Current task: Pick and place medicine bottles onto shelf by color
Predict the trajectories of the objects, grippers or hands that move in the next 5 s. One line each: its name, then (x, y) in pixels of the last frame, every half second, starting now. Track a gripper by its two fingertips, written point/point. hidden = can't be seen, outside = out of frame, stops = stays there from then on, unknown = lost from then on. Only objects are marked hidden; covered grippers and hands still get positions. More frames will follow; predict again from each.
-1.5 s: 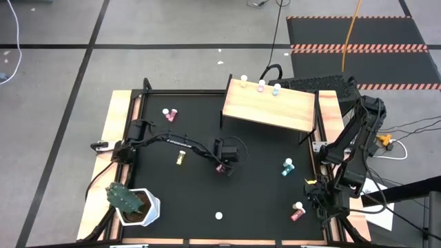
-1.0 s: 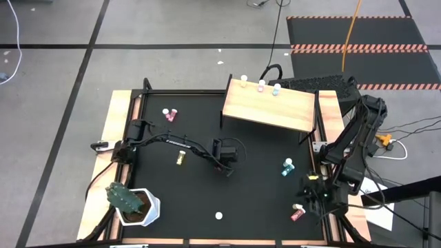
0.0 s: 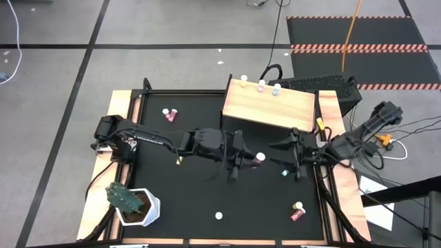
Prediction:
red bottle with white cap: (257, 161) (257, 161) (258, 161) (257, 160) (268, 132) (286, 105) (293, 95) stops
robot's left gripper: (261, 160)/(261, 164) (260, 161)/(260, 166) (260, 162)/(260, 167) (260, 159)/(260, 165) (253, 145)/(256, 161) (236, 123)/(241, 136) (229, 111)/(234, 123) (224, 108)/(229, 119) (222, 102)/(228, 113) (222, 102)/(228, 113) (214, 85)/(220, 96)
robot's right gripper: (271, 157)/(270, 145) (261, 162)/(260, 150) (258, 162)/(257, 154) (257, 159)/(256, 154) (263, 135)/(264, 130) (287, 96)/(292, 93) (290, 88)/(295, 86) (288, 91)/(293, 90) (290, 91)/(294, 89) (288, 90)/(297, 87) (290, 85)/(299, 81)

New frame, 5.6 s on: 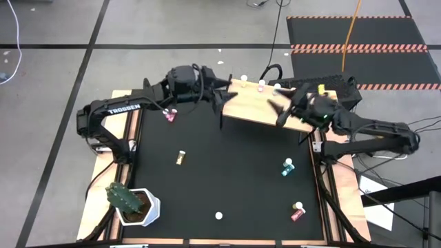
yellow bottle with white cap: (181, 158) (181, 158) (181, 158) hidden hidden (180, 158) hidden hidden (212, 152) (221, 145) (231, 131)
robot's left gripper: (232, 84)/(238, 94) (241, 112)/(247, 124) (229, 143)/(237, 155) (183, 157)/(195, 161) (178, 157)/(190, 161) (169, 156)/(180, 160) (176, 157)/(185, 161) (178, 158)/(181, 160) (200, 156)/(202, 159) (224, 145)/(225, 150) (231, 132)/(232, 137)
robot's right gripper: (266, 102)/(273, 93) (255, 137)/(257, 124) (264, 182)/(259, 168) (259, 189)/(254, 178) (277, 183)/(275, 173) (269, 164)/(270, 155) (264, 150)/(267, 143) (260, 144)/(262, 137) (243, 140)/(243, 135) (233, 136)/(233, 129) (234, 128)/(235, 121)

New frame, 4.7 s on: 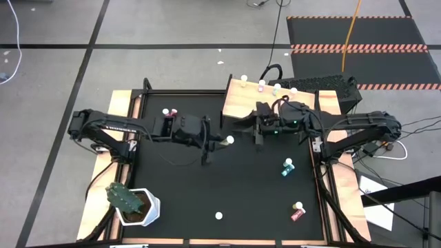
yellow bottle with white cap: (226, 141) (232, 123) (236, 121) (239, 119) (243, 117) (246, 117) (246, 118) (246, 119) (245, 118) stops
robot's left gripper: (227, 141)/(228, 146) (234, 124)/(235, 129) (237, 111)/(237, 117) (245, 115)/(245, 121) (248, 119)/(249, 124) (250, 119)/(250, 124) (250, 120)/(250, 125) (250, 120)/(250, 125) (250, 120)/(250, 125) (250, 120)/(250, 125) (249, 115)/(250, 120)
robot's right gripper: (234, 129)/(234, 122) (239, 126)/(239, 117) (251, 120)/(253, 110) (244, 126)/(245, 114) (243, 128)/(243, 119) (242, 126)/(242, 120) (242, 124)/(242, 119) (243, 128)/(243, 121) (244, 127)/(245, 119) (244, 126)/(244, 118) (244, 124)/(245, 114)

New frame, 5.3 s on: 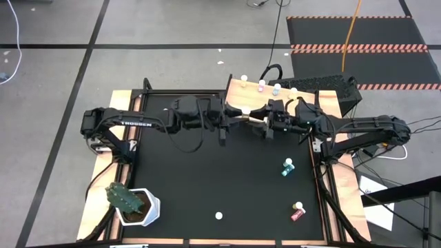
robot's left gripper: (249, 115)/(250, 120) (249, 113)/(249, 118) (247, 111)/(248, 116) (248, 112)/(249, 118) (249, 114)/(250, 119) (250, 115)/(250, 121) (246, 105)/(248, 117) (244, 100)/(247, 111) (246, 102)/(248, 113) (246, 103)/(249, 114) (247, 108)/(248, 113)

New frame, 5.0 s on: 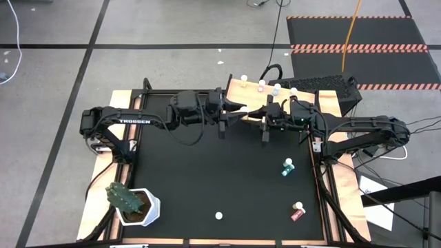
yellow bottle with white cap: (245, 114) (243, 102) (241, 90) stops
robot's left gripper: (247, 108)/(248, 113) (245, 98)/(246, 104) (243, 84)/(246, 88) (244, 87)/(247, 91) (243, 88)/(246, 92) (241, 86)/(246, 93) (233, 77)/(241, 90) (183, 81)/(197, 87) (162, 96)/(176, 101) (162, 108)/(174, 110) (163, 114)/(172, 113)
robot's right gripper: (243, 119)/(243, 114) (249, 112)/(254, 104) (260, 109)/(267, 101) (262, 109)/(269, 102) (262, 109)/(269, 102) (262, 111)/(269, 103) (261, 115)/(267, 107) (256, 114)/(262, 107) (266, 105)/(273, 101) (266, 105)/(274, 99) (267, 102)/(274, 96)

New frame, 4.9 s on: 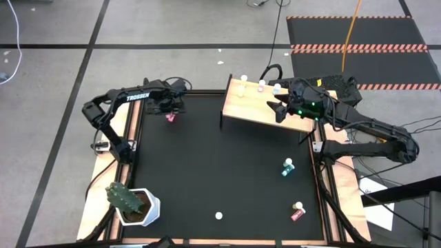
purple bottle with white cap: (167, 114) (167, 114) (167, 114) (170, 113) (182, 93) (225, 71) (252, 117) (252, 118) (252, 119) (257, 113) (263, 108)
red bottle with white cap: (172, 115) (172, 115) (173, 116) (176, 116) (183, 118) stops
robot's left gripper: (162, 115)/(171, 114) (161, 113)/(170, 112) (161, 111)/(167, 111) (164, 113)/(170, 112) (175, 89)/(180, 89) (220, 65)/(224, 68) (253, 111)/(252, 117) (254, 116)/(253, 122) (253, 113)/(252, 120) (253, 102)/(254, 112) (257, 82)/(262, 93)
robot's right gripper: (267, 102)/(274, 96) (267, 102)/(274, 96) (268, 102)/(273, 97) (268, 102)/(273, 97) (272, 100)/(278, 95) (275, 102)/(280, 97) (267, 112)/(266, 105) (255, 131)/(252, 121) (252, 127)/(251, 122) (249, 117)/(250, 112) (257, 107)/(258, 102)

